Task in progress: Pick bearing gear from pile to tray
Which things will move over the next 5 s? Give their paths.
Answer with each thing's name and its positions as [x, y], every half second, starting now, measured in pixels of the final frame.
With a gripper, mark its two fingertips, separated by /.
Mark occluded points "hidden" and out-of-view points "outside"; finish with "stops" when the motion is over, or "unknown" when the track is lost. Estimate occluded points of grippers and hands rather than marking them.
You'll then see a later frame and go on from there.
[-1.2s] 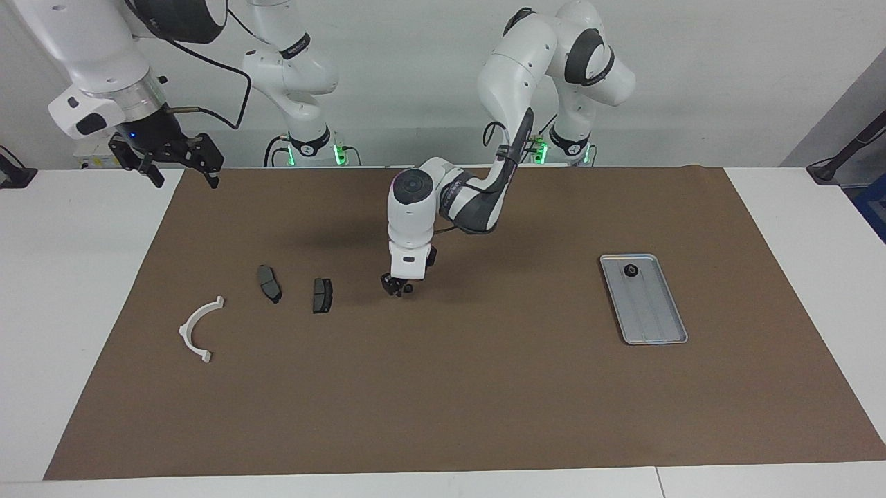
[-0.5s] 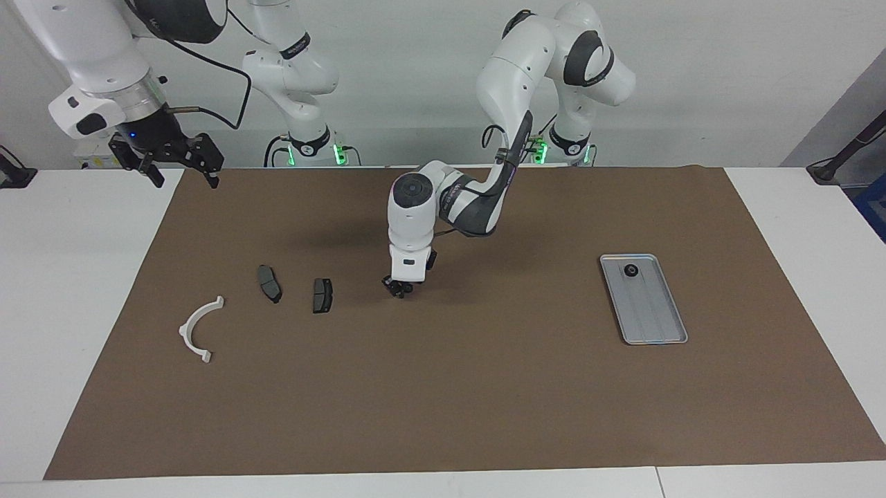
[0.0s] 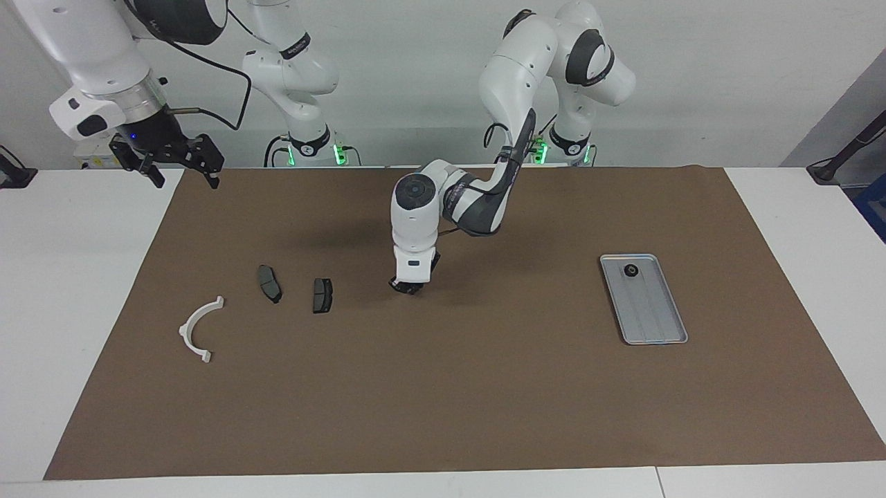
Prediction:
small black bearing gear: [407, 290] [468, 279] [595, 273] [631, 282] [639, 296] [644, 305] stops
robot's left gripper: [413, 291]/[420, 286] [485, 279]/[492, 273] [599, 274]/[606, 270] [639, 286]/[646, 283] [645, 301]/[652, 298] [647, 308]/[654, 305] [650, 309]/[657, 305] [648, 310]/[657, 305] [652, 309]/[678, 295] [678, 250]/[708, 235] [686, 196]/[718, 184]

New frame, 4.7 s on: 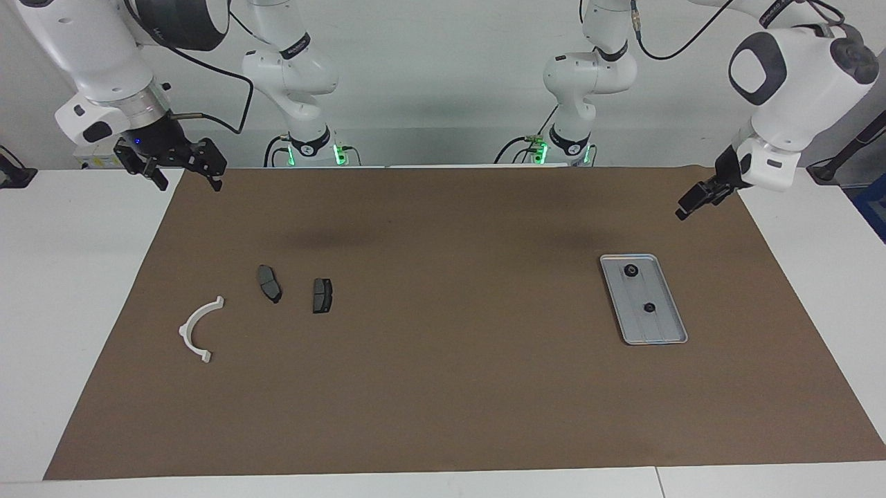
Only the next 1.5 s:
robot's left gripper: [686, 215]/[716, 201] [682, 197]/[717, 188] [681, 214]/[718, 206] [684, 213]/[721, 205]

